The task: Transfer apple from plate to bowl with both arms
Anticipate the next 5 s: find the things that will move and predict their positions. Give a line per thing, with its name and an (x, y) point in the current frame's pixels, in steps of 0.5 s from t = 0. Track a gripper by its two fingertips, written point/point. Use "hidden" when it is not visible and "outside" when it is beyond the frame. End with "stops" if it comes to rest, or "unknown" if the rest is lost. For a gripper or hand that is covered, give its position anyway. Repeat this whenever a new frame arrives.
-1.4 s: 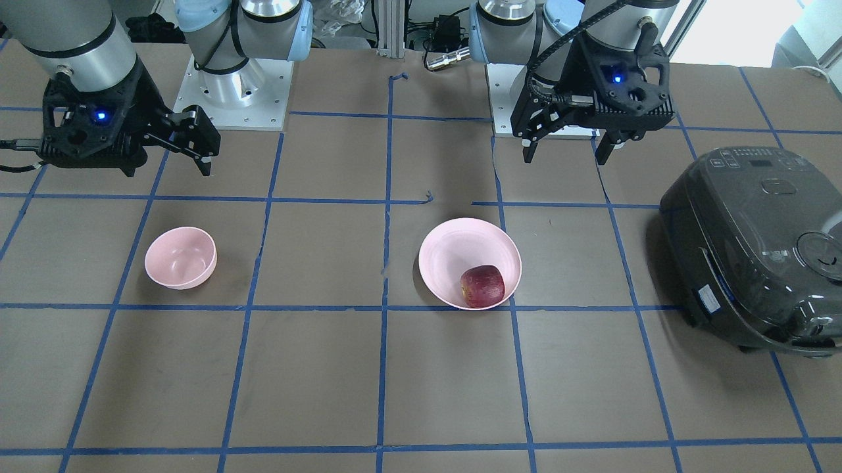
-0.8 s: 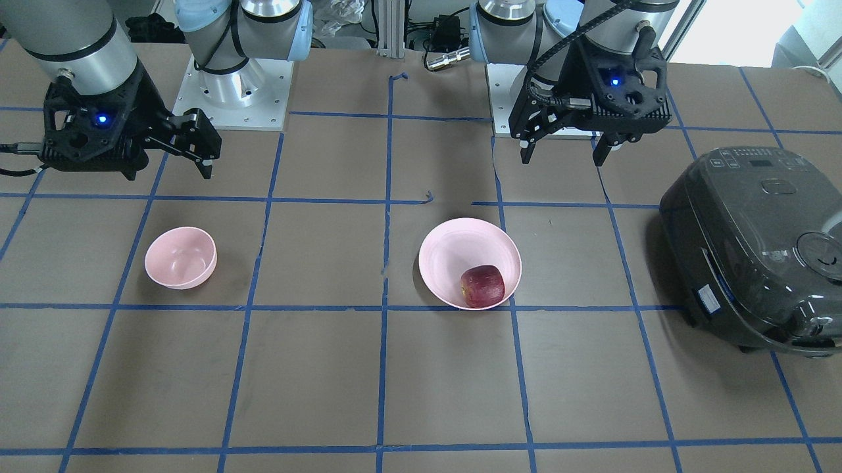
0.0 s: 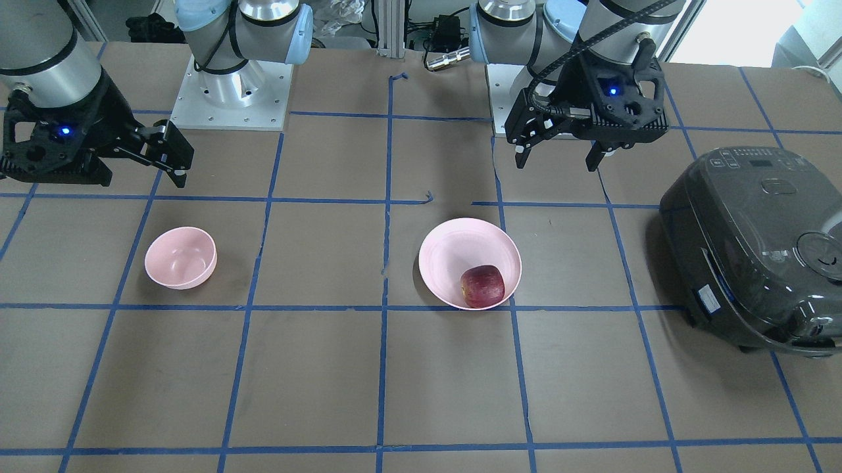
small pink bowl: (180, 258) (180, 258) (180, 258) (180, 258) (180, 258) (180, 258) (180, 258) (182, 258) (215, 266) (259, 270) (309, 265)
robot's left gripper: (585, 167)/(521, 165) (578, 169)/(516, 172) (545, 219)/(487, 218) (535, 236)/(478, 234) (542, 210)/(482, 208) (521, 256)/(468, 255) (510, 266)/(462, 270) (503, 285)/(459, 291) (500, 288)/(460, 295) (498, 284)/(463, 289) (513, 267)/(475, 272)
robot's right gripper: (181, 182)/(112, 180) (183, 183)/(116, 182) (186, 184)/(119, 183) (167, 193)/(100, 197) (136, 239)/(74, 246) (158, 261)/(105, 267) (178, 265)/(131, 271) (173, 270)/(148, 273) (162, 277)/(160, 277) (239, 280)/(237, 280) (288, 273)/(286, 273)

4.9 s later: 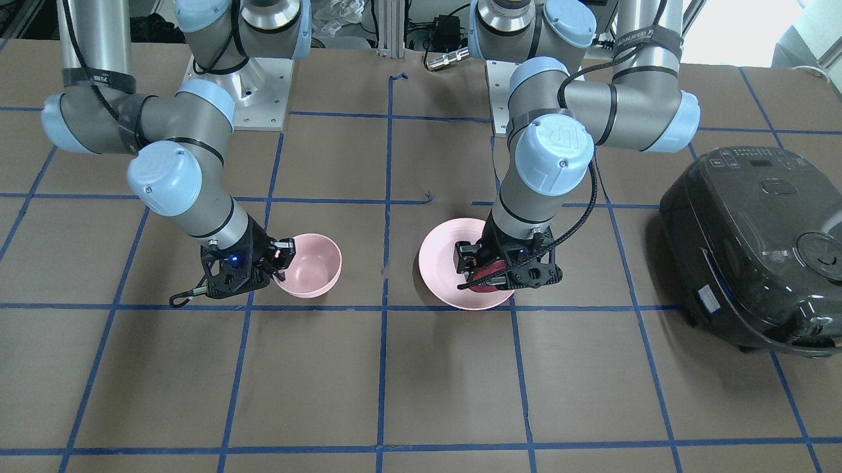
red apple: (488, 275) (493, 268) (498, 262) (444, 255) (373, 249) (321, 247) (320, 256) (318, 272) stops
robot's left gripper: (507, 272)/(470, 277) (529, 262)/(489, 264) (527, 258)/(486, 258) (461, 248)/(419, 243) (371, 239)/(330, 232) (338, 248)/(300, 244) (338, 254)/(300, 251) (345, 251)/(294, 247) (386, 249)/(332, 250) (483, 241)/(428, 246) (592, 197)/(531, 197)
robot's right gripper: (282, 274)/(279, 275) (293, 269)/(290, 270) (297, 265)/(255, 273) (243, 246)/(186, 250) (190, 205)/(123, 204) (182, 190)/(113, 189) (173, 190)/(101, 189) (170, 192)/(97, 191) (170, 187)/(96, 186) (201, 179)/(129, 177) (232, 171)/(162, 171)

